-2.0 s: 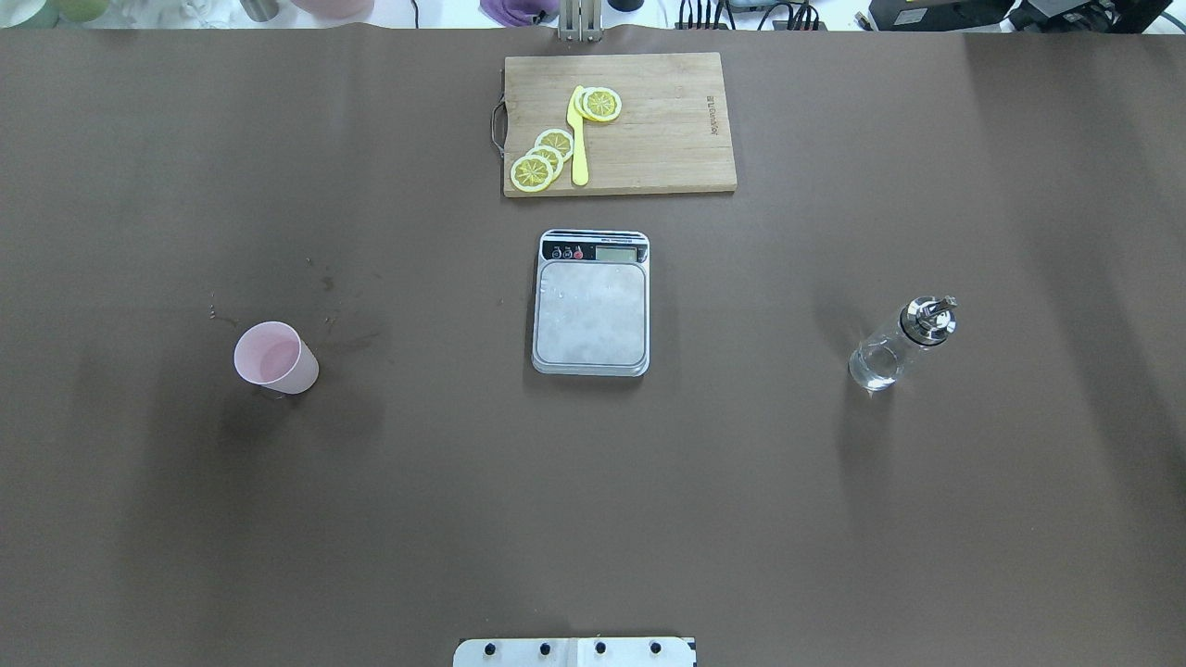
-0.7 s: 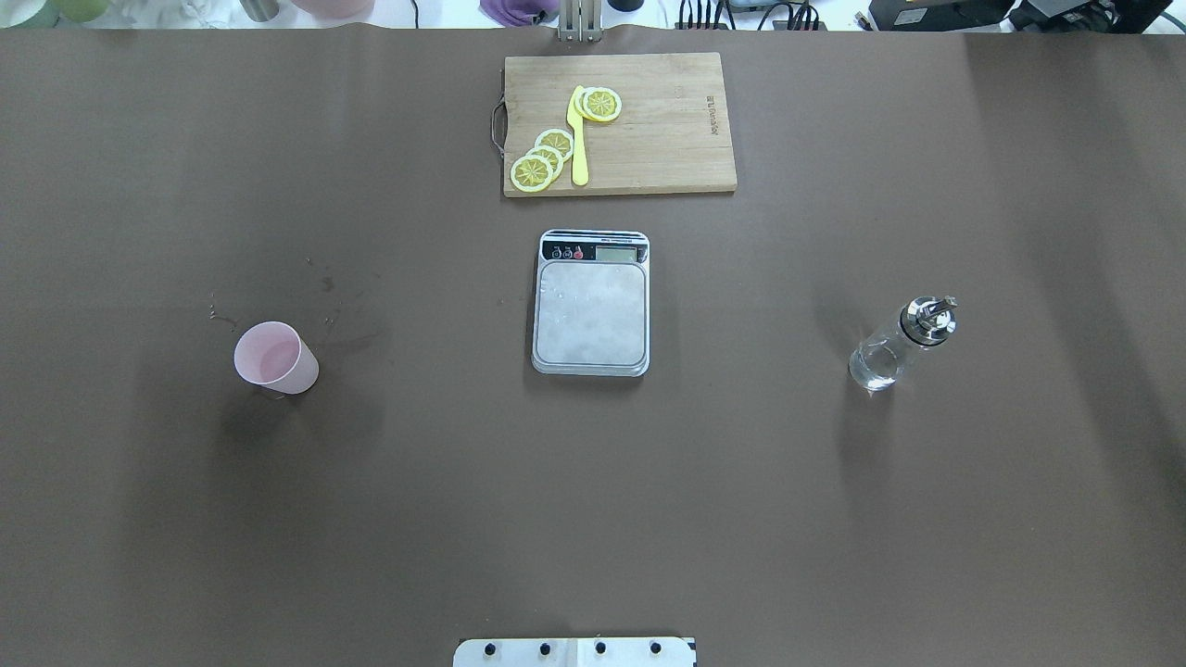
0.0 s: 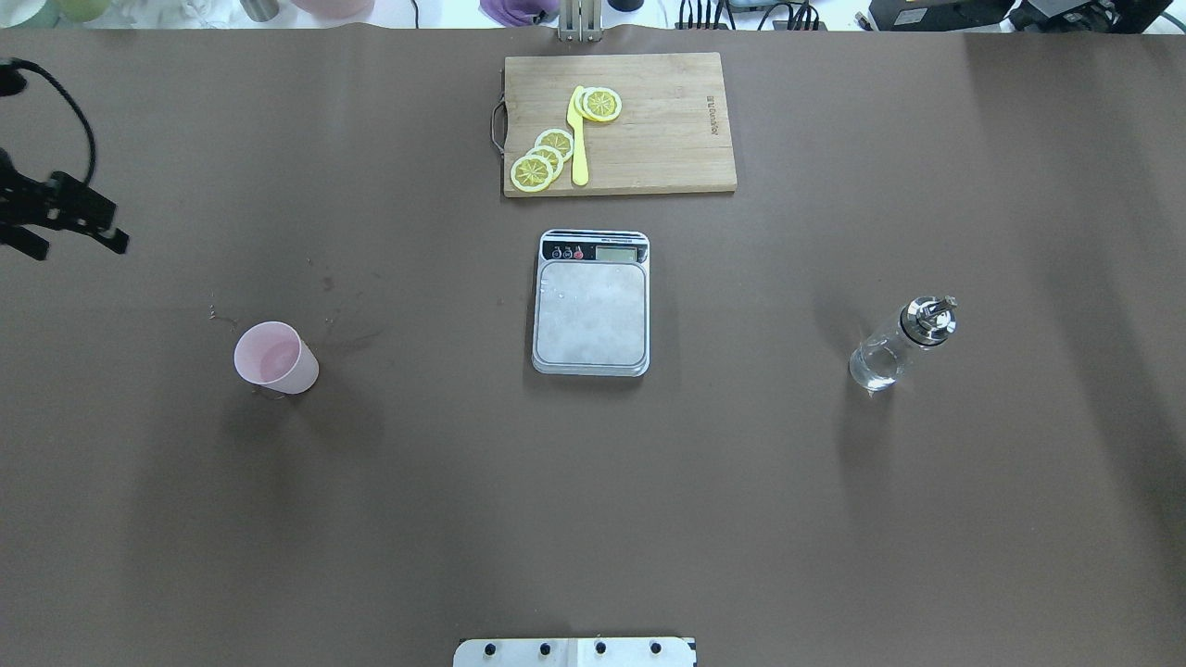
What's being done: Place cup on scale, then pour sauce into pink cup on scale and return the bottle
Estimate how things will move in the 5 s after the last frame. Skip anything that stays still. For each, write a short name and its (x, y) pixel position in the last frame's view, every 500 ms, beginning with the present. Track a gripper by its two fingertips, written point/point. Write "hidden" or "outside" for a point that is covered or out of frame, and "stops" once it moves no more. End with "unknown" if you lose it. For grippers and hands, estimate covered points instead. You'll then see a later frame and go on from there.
pink plastic cup: (276, 358) (276, 358) (276, 358) (277, 358) (280, 358) (283, 358) (375, 317) (484, 305) (539, 303) (573, 305) (600, 306)
robot's left gripper: (31, 248)/(105, 242) (160, 317)/(237, 309) (187, 342)/(262, 336) (192, 349)/(264, 344) (211, 358)/(263, 355) (251, 359)/(261, 358) (354, 320)/(356, 319) (462, 305)/(464, 305) (527, 311)/(528, 310) (565, 310)/(567, 310) (569, 308)/(570, 308)
robot's right gripper: outside outside outside (1170, 302)/outside (1163, 305)/outside (1155, 306)/outside (1105, 311)/(1158, 290) (1063, 310)/(1117, 287) (1054, 332)/(1102, 300) (1039, 361)/(1081, 322) (1049, 379)/(1076, 329)

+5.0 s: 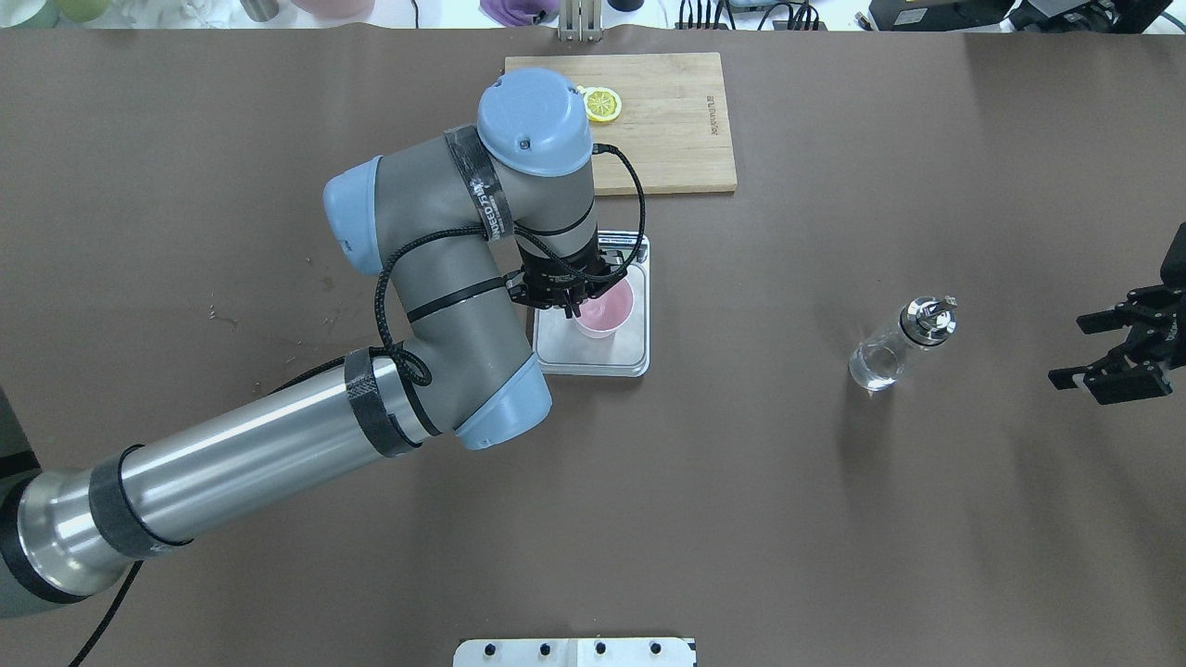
pink plastic cup: (600, 306) (597, 296) (596, 288) (599, 279) stops
robot's left gripper: (569, 308)/(570, 308) (566, 300)/(567, 299) (562, 289)/(563, 289) (548, 286)/(577, 280) (518, 268)/(588, 250) (441, 238)/(514, 214) (313, 201)/(389, 177) (270, 187)/(350, 166) (264, 183)/(344, 162) stops
robot's right gripper: (1048, 379)/(1074, 329) (1005, 371)/(1022, 317) (976, 353)/(989, 295) (962, 354)/(977, 295) (967, 375)/(979, 317) (950, 379)/(964, 324) (930, 381)/(947, 327) (909, 374)/(933, 323) (885, 377)/(913, 327) (872, 360)/(904, 312) (855, 366)/(887, 320)

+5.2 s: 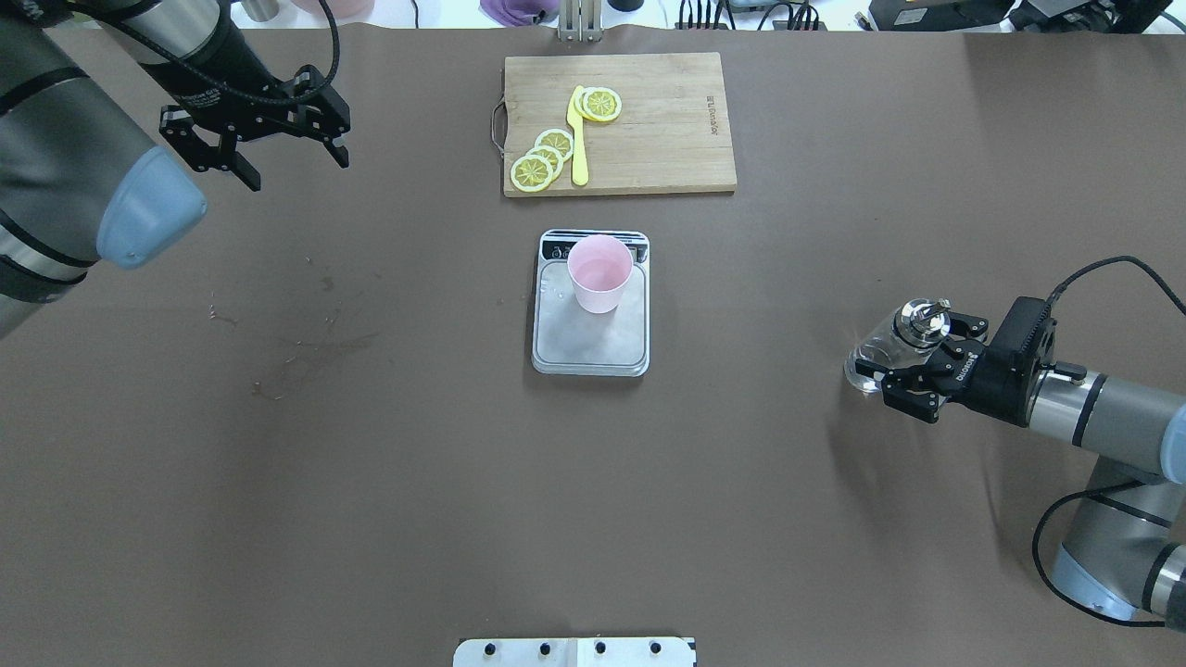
glass sauce bottle with metal spout: (897, 346) (867, 328) (838, 309) (808, 290) (791, 274) (760, 259) (741, 252) (730, 248) (737, 248) (738, 243) (731, 235)
robot's right gripper: (852, 367)/(882, 323) (833, 351)/(857, 317) (807, 334)/(833, 302) (769, 303)/(803, 274) (748, 286)/(786, 259) (721, 272)/(763, 244) (713, 272)/(752, 239) (711, 276)/(746, 240) (726, 276)/(752, 233) (728, 272)/(748, 226) (728, 264)/(745, 216)

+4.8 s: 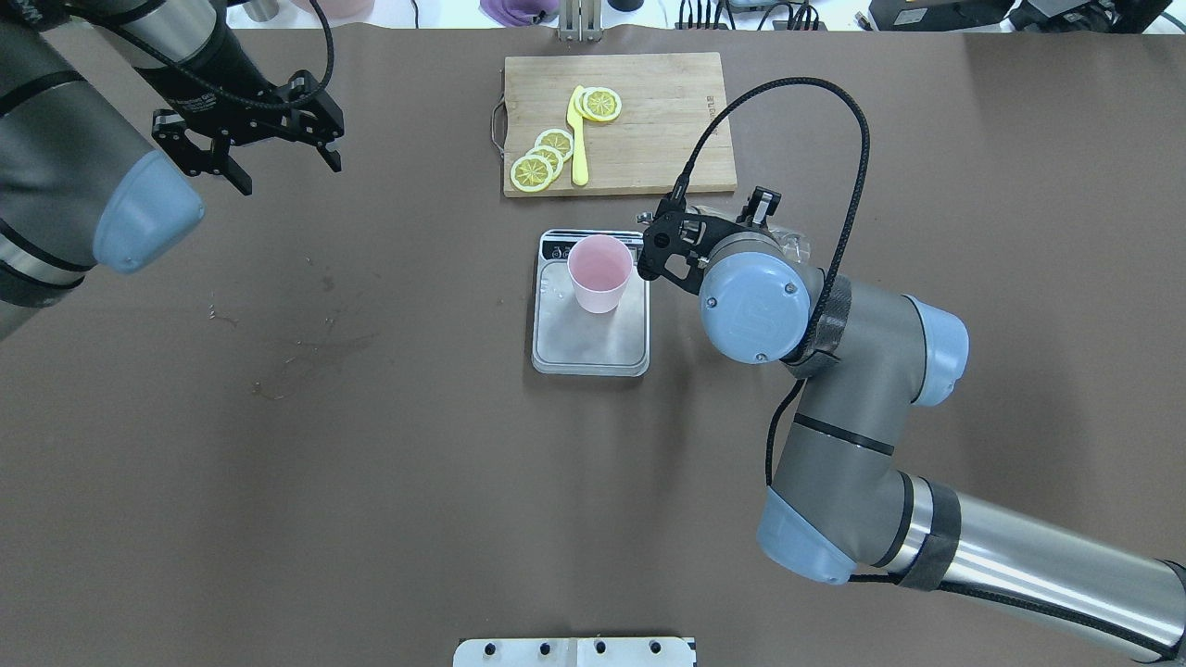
glass sauce bottle with metal spout: (734, 239) (727, 231) (719, 223) (715, 215) (715, 210) (718, 205) (718, 204) (718, 205) (740, 203) (791, 197) (842, 191)
robot's right gripper: (724, 267)/(743, 219) (730, 259)/(743, 209) (726, 251)/(735, 200) (721, 237)/(724, 186) (728, 230)/(725, 179) (734, 227)/(725, 176) (738, 228)/(725, 177) (737, 227)/(724, 176) (728, 230)/(727, 178) (749, 231)/(767, 180) (806, 217)/(834, 170)

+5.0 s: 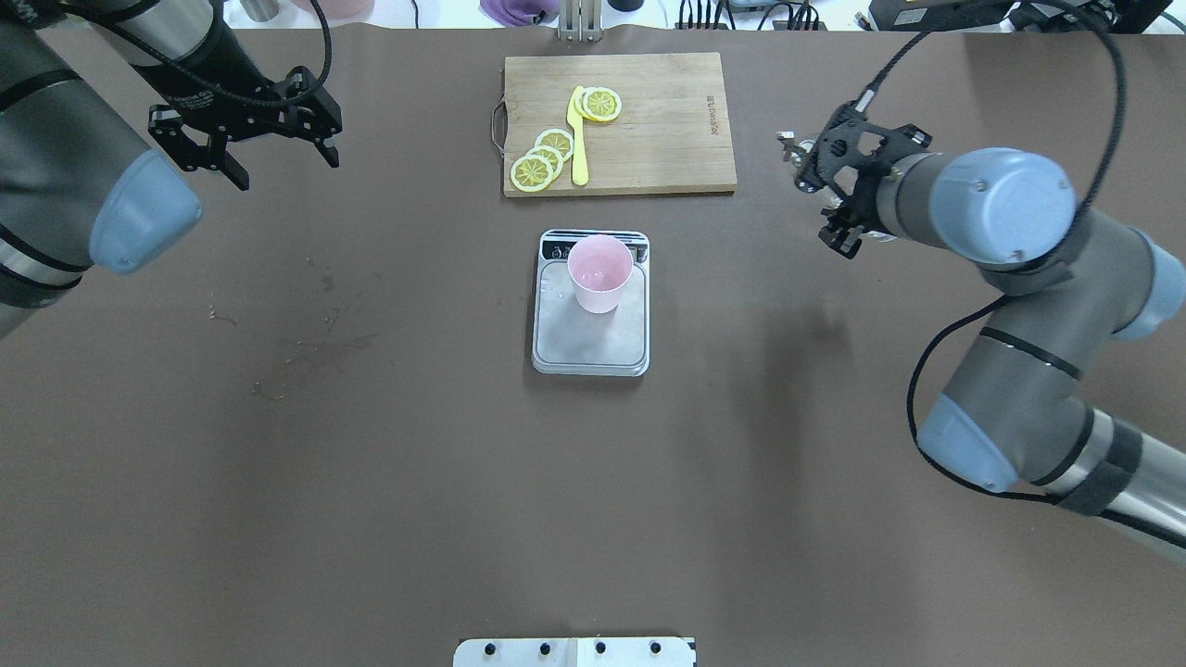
glass sauce bottle with metal spout: (845, 191) (976, 180) (1075, 187) (1108, 196) (1129, 209) (1150, 226) (1165, 238) (1131, 217) (1100, 215) (1072, 234) (1058, 248)
robot's right gripper: (812, 216)/(840, 170) (932, 209)/(965, 166) (1024, 214)/(1053, 178) (1063, 226)/(1089, 192) (1075, 231)/(1101, 200) (1101, 254)/(1125, 222) (1122, 262)/(1147, 231) (1101, 240)/(1125, 213) (1038, 233)/(1061, 202) (1012, 255)/(1034, 224) (1012, 267)/(1033, 237)

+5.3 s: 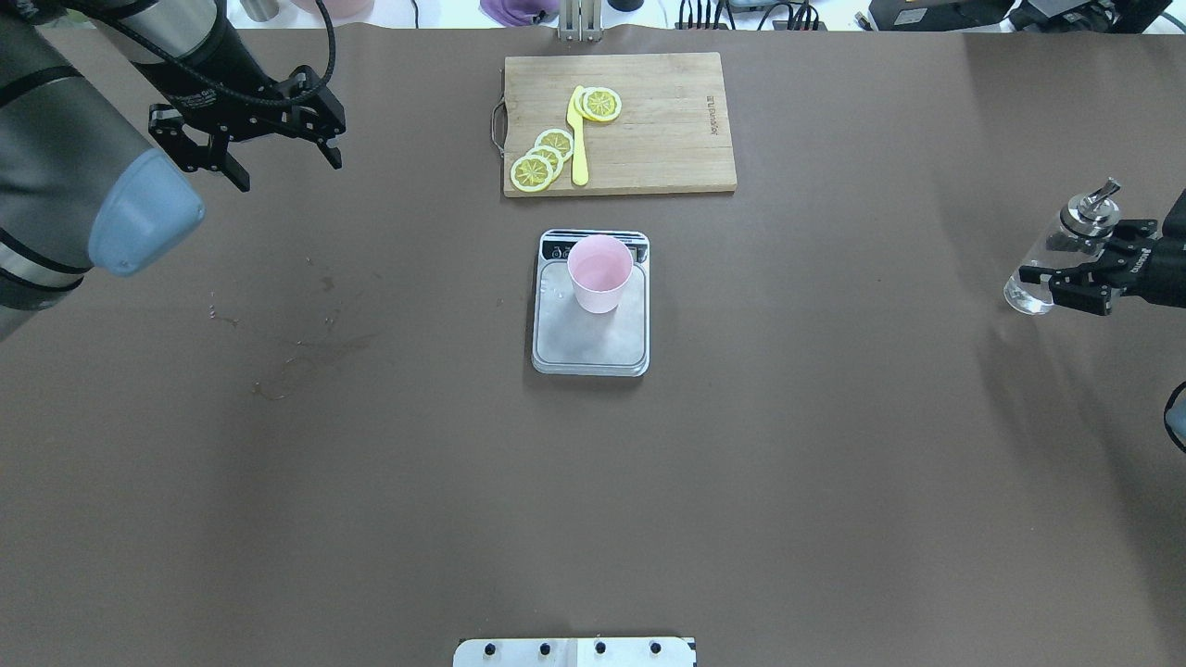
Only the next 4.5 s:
glass sauce bottle with metal spout: (1058, 252) (1060, 264) (1063, 273) (1065, 280) (1067, 291) stops
robot's left gripper: (250, 183)/(334, 163) (250, 183)/(334, 163) (249, 183)/(334, 162) (248, 183)/(333, 162) (248, 184)/(333, 163) (248, 184)/(333, 163) (246, 185)/(331, 164) (218, 169)/(304, 153) (47, 133)/(143, 145) outside
robot's right gripper: (1012, 271)/(1034, 241) (1013, 281)/(1034, 252) (1019, 293)/(1040, 263) (1021, 298)/(1048, 258) (1044, 319)/(1072, 274) (1115, 379)/(1141, 333) (1178, 350)/outside outside outside outside

